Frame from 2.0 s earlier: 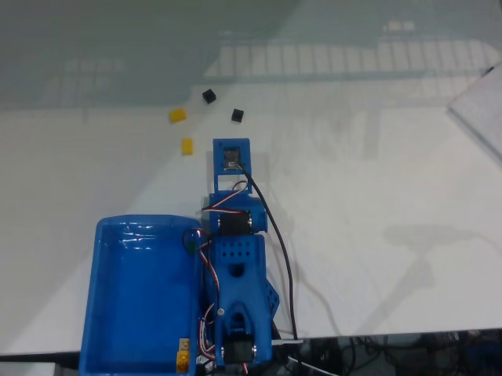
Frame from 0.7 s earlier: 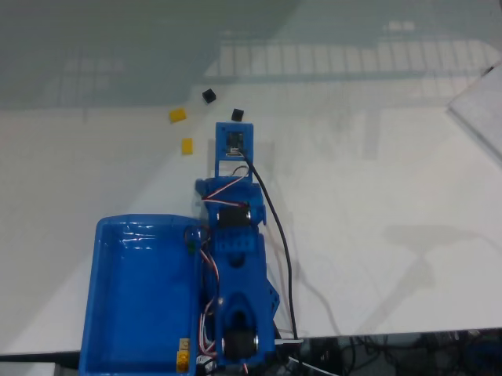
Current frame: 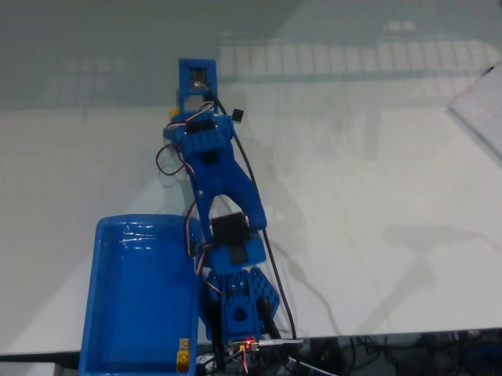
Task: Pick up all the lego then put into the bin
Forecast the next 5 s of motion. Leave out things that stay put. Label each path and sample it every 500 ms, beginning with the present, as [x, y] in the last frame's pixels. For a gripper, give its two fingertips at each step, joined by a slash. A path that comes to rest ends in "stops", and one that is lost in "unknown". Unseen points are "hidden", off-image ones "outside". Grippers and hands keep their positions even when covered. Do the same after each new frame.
gripper: [202, 132]/[172, 132] [197, 134]/[171, 134] [200, 144]/[175, 145] [201, 149]/[178, 150] [200, 147]/[190, 147] [190, 131]/[185, 131] [130, 177]/[124, 179] [139, 262]/[135, 268] [143, 246]/[118, 275] [180, 127]/[150, 139] [201, 108]/[173, 117]

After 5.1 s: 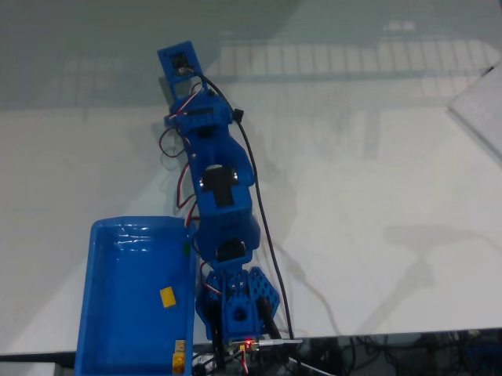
yellow lego brick: hidden hidden hidden hidden hidden [126, 144] [106, 238] [123, 273] [140, 308] stops
gripper: [200, 104]/[172, 112] [194, 101]/[167, 109] [192, 108]/[167, 116] [189, 110]/[178, 114] [182, 99]/[172, 101] [113, 130]/[100, 134] [128, 264]/[120, 275] [141, 269]/[123, 296] [135, 186]/[102, 206] [205, 88]/[171, 83] [223, 87]/[194, 77]

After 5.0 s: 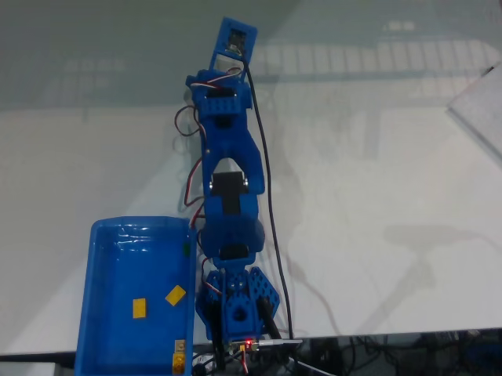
gripper: [223, 87]/[194, 77] [223, 89]/[196, 79] [224, 98]/[199, 90] [224, 96]/[201, 89] [224, 96]/[215, 94] [221, 97]/[216, 95] [146, 71]/[139, 69] [107, 224]/[102, 229] [134, 253]/[128, 264] [132, 229]/[112, 253] [201, 99]/[171, 93]

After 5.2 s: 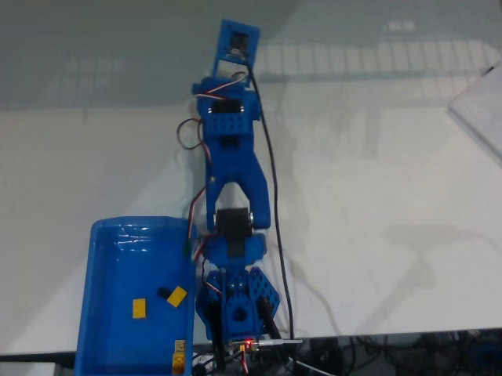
gripper: [231, 92]/[203, 85] [251, 106]/[225, 100] [253, 114]/[228, 109] [253, 117]/[228, 112] [252, 116]/[238, 114] [247, 112]/[242, 111] [162, 109]/[155, 108] [122, 230]/[116, 234] [132, 267]/[127, 272] [133, 260]/[113, 282] [157, 153]/[156, 154]

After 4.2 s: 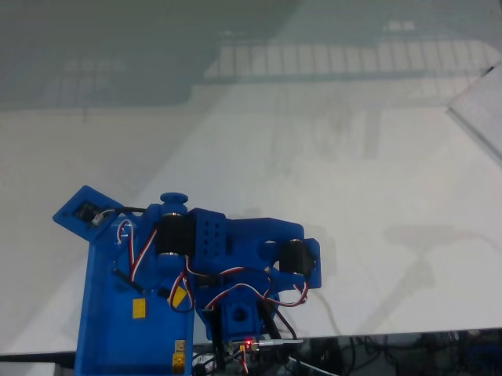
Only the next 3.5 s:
yellow lego brick: [140, 308] [137, 312] [134, 316] stops
gripper: [132, 267]/[118, 283] [133, 233]/[112, 251] [186, 121]/[186, 121] [229, 136]/[229, 136] [236, 161]/[236, 161] [239, 199]/[239, 199] stops

